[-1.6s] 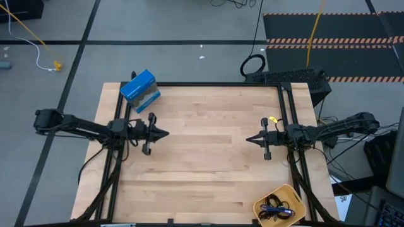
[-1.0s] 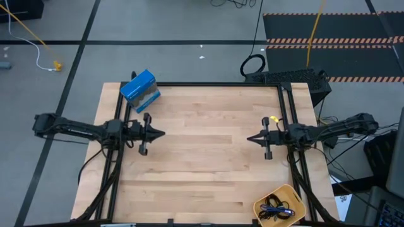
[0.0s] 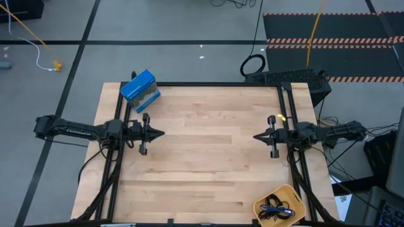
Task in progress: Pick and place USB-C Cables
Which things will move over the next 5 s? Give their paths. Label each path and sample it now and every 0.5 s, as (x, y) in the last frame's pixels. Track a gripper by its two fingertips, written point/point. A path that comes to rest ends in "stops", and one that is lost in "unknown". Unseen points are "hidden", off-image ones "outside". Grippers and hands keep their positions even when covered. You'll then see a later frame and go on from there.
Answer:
robot's right gripper: (253, 137)/(253, 137) (255, 135)/(255, 135) (254, 136)/(254, 136) (254, 137)/(254, 137) (254, 134)/(254, 134) (253, 129)/(253, 129) stops

